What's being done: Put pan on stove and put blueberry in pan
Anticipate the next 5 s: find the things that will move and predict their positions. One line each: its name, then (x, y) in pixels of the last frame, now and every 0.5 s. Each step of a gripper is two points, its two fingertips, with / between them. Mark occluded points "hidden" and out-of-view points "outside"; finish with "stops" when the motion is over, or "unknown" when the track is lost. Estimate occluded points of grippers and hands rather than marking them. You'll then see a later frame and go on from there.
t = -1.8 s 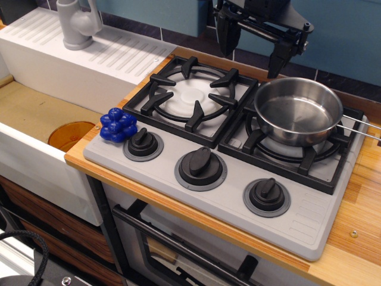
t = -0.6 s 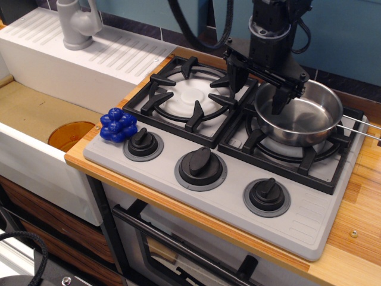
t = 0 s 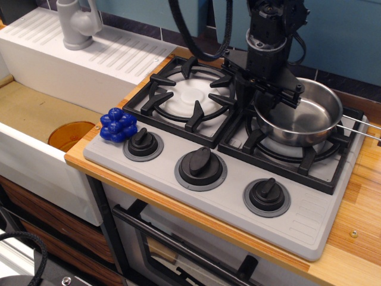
steel pan with wire handle: (299, 112) (294, 114) (283, 101) (268, 69) (228, 39) (204, 35) (194, 52) (193, 74) (194, 78) stops
black robot gripper: (242, 107)/(264, 116) (245, 101)/(255, 107) (238, 79)/(248, 84) (225, 46)/(235, 51) (186, 21)/(195, 26) (161, 17)/(170, 23) (156, 36)/(165, 42) (159, 52)/(172, 60) (157, 46)/(177, 59) (154, 37)/(181, 55) (151, 32)/(181, 52)

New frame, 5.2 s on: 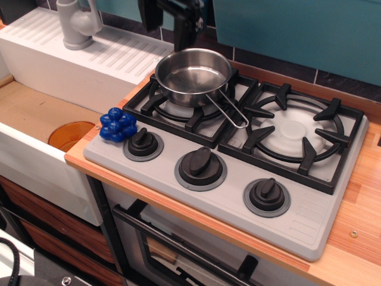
blue toy blueberry cluster: (118, 126) (118, 126) (118, 126) (118, 126) (118, 126) (117, 126) (114, 125) (111, 118) (102, 82) (132, 49) (171, 46)
black robot gripper: (149, 32)/(180, 52) (112, 41)/(144, 64) (101, 70)/(133, 95) (100, 84)/(132, 109) (98, 100)/(130, 125) (96, 116)/(127, 141) (95, 121)/(124, 144) (95, 118)/(121, 138) (85, 82)/(114, 103) (112, 48)/(144, 70) (151, 46)/(185, 66)

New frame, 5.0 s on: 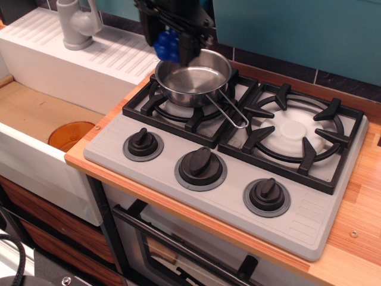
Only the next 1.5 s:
blue toy blueberry cluster: (171, 46) (182, 54) (194, 63) (205, 71)
black robot gripper: (151, 46)/(185, 66) (157, 44)/(191, 66) (163, 43)/(197, 65) (169, 41)/(204, 64)

